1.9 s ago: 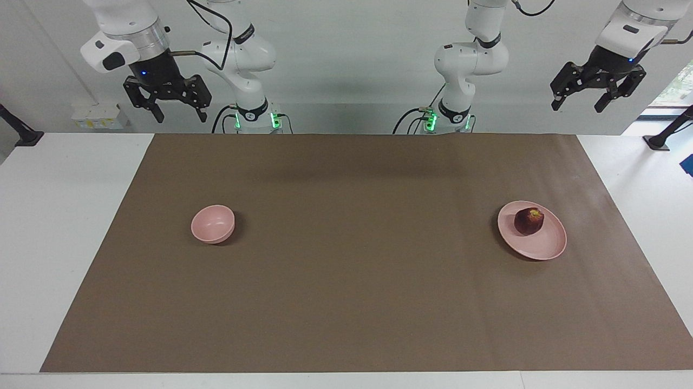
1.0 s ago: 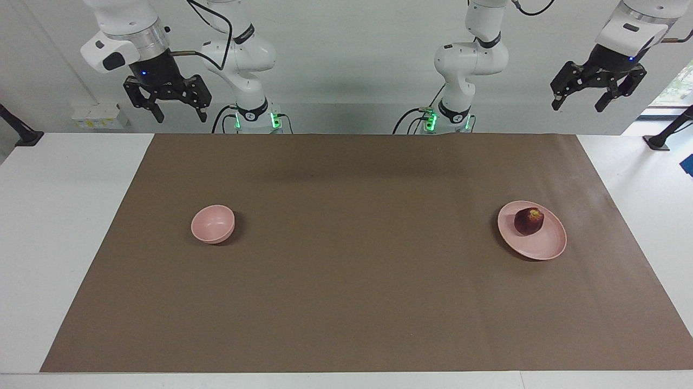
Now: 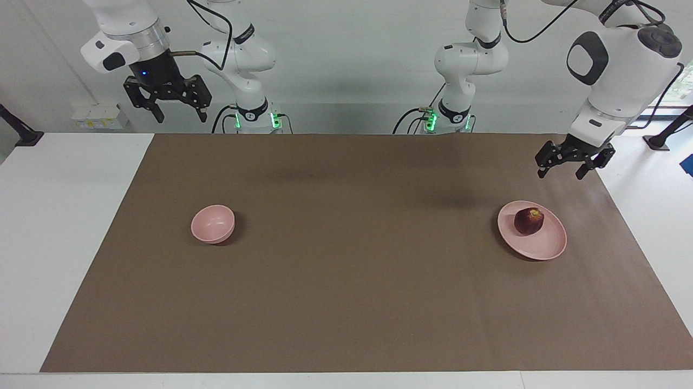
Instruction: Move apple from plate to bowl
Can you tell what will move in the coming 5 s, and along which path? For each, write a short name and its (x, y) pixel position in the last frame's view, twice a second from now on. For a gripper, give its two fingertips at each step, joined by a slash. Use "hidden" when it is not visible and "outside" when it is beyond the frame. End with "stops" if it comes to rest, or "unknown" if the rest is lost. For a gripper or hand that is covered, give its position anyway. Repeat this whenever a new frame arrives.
dark red apple: (528, 220) (528, 220) (528, 220) (528, 220) (531, 219) (507, 211) (450, 207) (403, 197) (366, 190) (348, 183) (338, 174)
robot's left gripper: (542, 176)/(578, 177) (532, 204)/(565, 205) (518, 218)/(549, 219) (521, 221)/(542, 222) (523, 218)/(543, 219) (503, 212)/(522, 214) (442, 205)/(458, 210) (401, 194)/(414, 201) (362, 186)/(374, 195) (343, 178)/(355, 188) (331, 169)/(344, 180)
robot's right gripper: (163, 120)/(203, 119) (163, 120)/(203, 119) (163, 119)/(203, 119) (163, 119)/(203, 119) (163, 119)/(202, 119) (165, 120)/(204, 119) (208, 141)/(243, 141) (264, 152)/(292, 157) (308, 159)/(325, 173) (319, 165)/(327, 186) (330, 169)/(337, 191)

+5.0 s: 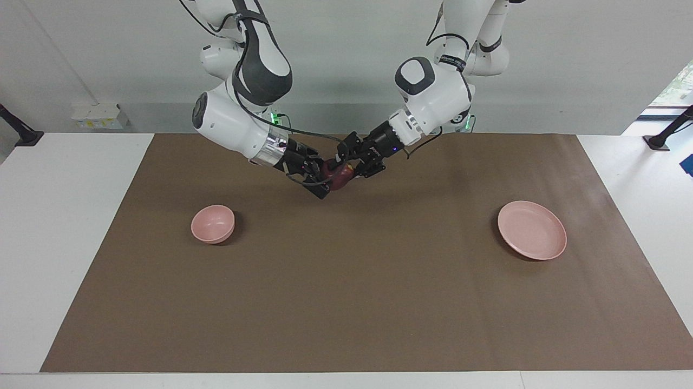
dark red apple: (338, 174) (339, 170) (338, 169) (334, 170) (310, 171) (262, 175) (213, 198) (209, 214) (209, 222) stops
robot's left gripper: (331, 169)/(344, 180) (329, 166)/(342, 178) (327, 158)/(345, 176) (345, 166)/(364, 184) (379, 186)/(405, 201) (431, 213)/(465, 222) (464, 213)/(499, 218) (493, 200)/(532, 204) (526, 143)/(567, 143) (514, 118)/(555, 121) (532, 125)/(572, 126)
robot's right gripper: (330, 169)/(338, 191) (337, 170)/(344, 186) (337, 170)/(344, 186) (337, 172)/(343, 187) (310, 171)/(322, 183) (259, 174)/(279, 182) (207, 198)/(227, 203) (204, 216)/(224, 220) (204, 222)/(223, 226) (201, 222)/(226, 228) (194, 214)/(221, 219)

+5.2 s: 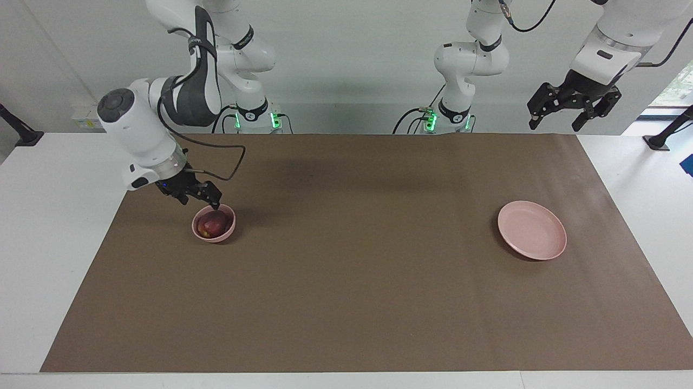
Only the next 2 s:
robot's left gripper: (535, 126)/(575, 128) (538, 123)/(579, 125) (548, 121)/(588, 122) (544, 120)/(584, 121) (543, 119)/(583, 120)
robot's right gripper: (186, 202)/(215, 206) (160, 152)/(195, 157) (163, 126)/(201, 129) (160, 122)/(198, 125) (158, 122)/(196, 126)

